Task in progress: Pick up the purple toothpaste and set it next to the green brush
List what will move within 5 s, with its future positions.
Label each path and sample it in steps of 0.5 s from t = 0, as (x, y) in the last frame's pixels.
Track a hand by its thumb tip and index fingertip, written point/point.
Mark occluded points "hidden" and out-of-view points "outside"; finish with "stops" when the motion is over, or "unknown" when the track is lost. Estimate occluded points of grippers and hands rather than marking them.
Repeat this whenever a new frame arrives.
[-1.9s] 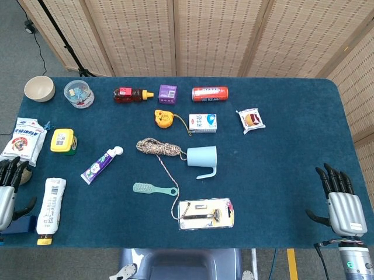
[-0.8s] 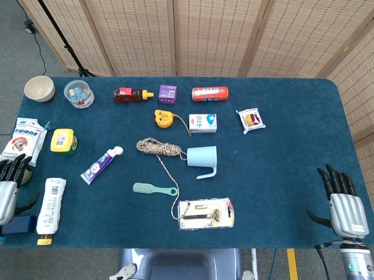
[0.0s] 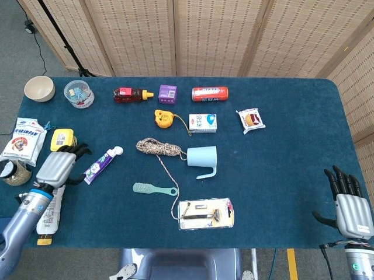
purple toothpaste tube: (100, 165) (100, 165) (101, 165) (102, 166) (108, 170) (114, 179) (119, 189) (120, 189) (120, 189) (120, 188) (116, 179)
left robot hand: (85, 176)/(91, 153) (97, 177)/(104, 155) (97, 176)/(102, 156) (99, 176)/(104, 157) (106, 180)/(110, 161) (112, 188)/(117, 167) (114, 190)/(121, 168) (110, 187)/(118, 160) (119, 193)/(126, 162) (120, 197)/(130, 162) (114, 187)/(120, 153)
right robot hand: (313, 212)/(325, 170) (314, 212)/(325, 170) (312, 212)/(324, 170) (314, 213)/(325, 170) (315, 213)/(328, 170) (317, 214)/(331, 171) (319, 215)/(333, 172) (320, 215)/(334, 173) (321, 217)/(337, 174) stops

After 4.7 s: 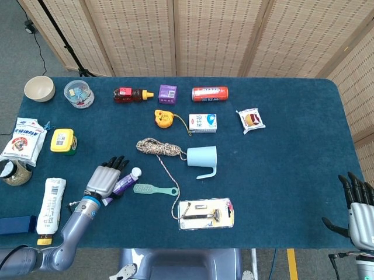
purple toothpaste tube: (119, 187) (113, 174) (113, 174) (113, 174) (113, 174) (113, 173) (113, 174) (113, 177) (109, 173) (104, 164) (113, 162)
left robot hand: (119, 195)/(129, 161) (110, 181)/(115, 148) (112, 183)/(119, 157) (116, 183)/(125, 163) (122, 182)/(130, 165) (124, 181)/(131, 168) (122, 182)/(128, 170) (123, 183)/(127, 172) (119, 178)/(123, 167) (113, 169)/(119, 158) (121, 168)/(129, 158)
right robot hand: (323, 218)/(339, 176) (321, 219)/(338, 176) (322, 219)/(339, 176) (323, 220)/(341, 177) (325, 220)/(343, 178) (326, 220)/(344, 178) (327, 221)/(346, 179) (327, 221)/(347, 179) (323, 218)/(340, 176) (308, 211)/(321, 167) (278, 202)/(282, 157)

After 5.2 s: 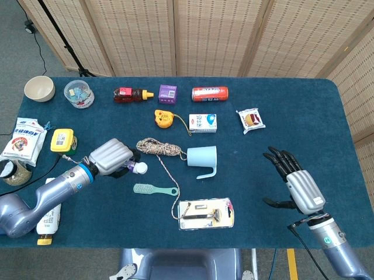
purple toothpaste tube: (120, 163) (131, 156) (144, 154) (156, 155) (163, 156) (166, 156) (166, 156) (165, 155) (167, 154) (161, 153) (151, 151)
left robot hand: (128, 169)/(136, 160) (138, 164)/(147, 153) (151, 162)/(161, 152) (162, 163)/(173, 153) (169, 163)/(180, 154) (172, 163)/(183, 154) (173, 163)/(183, 154) (173, 162)/(183, 152) (175, 161)/(185, 151) (169, 160)/(178, 150) (159, 158)/(168, 146)
right robot hand: (264, 199)/(264, 154) (240, 198)/(232, 169) (227, 193)/(217, 164) (216, 192)/(206, 161) (208, 191)/(198, 160) (204, 191)/(195, 161) (203, 191)/(193, 162) (203, 192)/(193, 162) (200, 193)/(192, 169) (207, 191)/(198, 158) (214, 188)/(212, 142)

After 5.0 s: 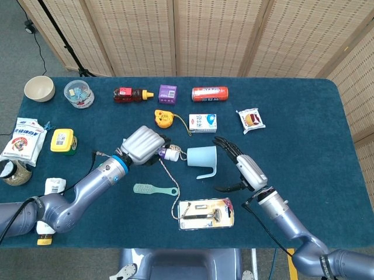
purple toothpaste tube: (150, 150) (146, 147) (150, 148) (157, 150) (166, 150) (174, 152) (177, 152) (178, 152) (180, 152) (182, 151) (185, 152)
left robot hand: (158, 157)/(167, 146) (155, 154)/(163, 143) (159, 154)/(167, 143) (166, 156)/(174, 145) (175, 157)/(183, 146) (183, 157)/(191, 146) (187, 157)/(194, 146) (188, 157)/(196, 146) (190, 157)/(198, 146) (193, 156)/(200, 145) (196, 156)/(202, 145)
right robot hand: (214, 188)/(213, 141) (216, 180)/(220, 134) (238, 164)/(229, 135) (245, 159)/(232, 134) (239, 154)/(227, 130) (230, 145)/(223, 127) (223, 144)/(220, 124) (214, 140)/(214, 121) (213, 137)/(214, 118) stops

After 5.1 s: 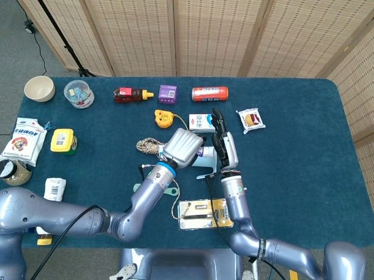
purple toothpaste tube: (185, 152) (187, 152) (188, 152) (188, 152) (189, 151) (190, 152) (190, 152) (191, 152) (185, 150) (171, 156) (155, 167)
left robot hand: (196, 156)/(203, 145) (199, 156)/(205, 145) (199, 156)/(205, 145) (200, 156)/(206, 145) (201, 156)/(207, 144) (202, 156)/(208, 144) (203, 156)/(209, 144) (203, 156)/(210, 144) (196, 154)/(203, 142) (181, 162)/(188, 150) (166, 172)/(172, 161)
right robot hand: (213, 136)/(212, 118) (211, 136)/(210, 119) (212, 137)/(210, 120) (212, 138)/(209, 121) (213, 137)/(208, 122) (216, 138)/(209, 123) (217, 138)/(210, 124) (218, 138)/(211, 123) (226, 134)/(220, 119) (236, 129)/(232, 115) (241, 127)/(238, 113)

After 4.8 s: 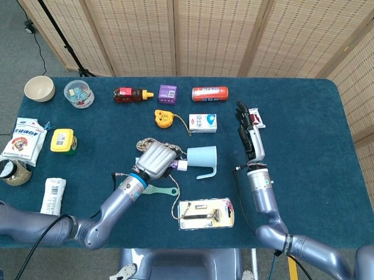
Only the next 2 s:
purple toothpaste tube: (161, 164) (147, 171) (146, 176) stops
left robot hand: (171, 169)/(178, 158) (158, 176)/(163, 166) (148, 173)/(165, 149) (110, 164)/(124, 142) (71, 165)/(81, 144)
right robot hand: (240, 128)/(236, 114) (243, 126)/(242, 111) (242, 126)/(250, 110) (245, 140)/(262, 106) (261, 154)/(275, 113)

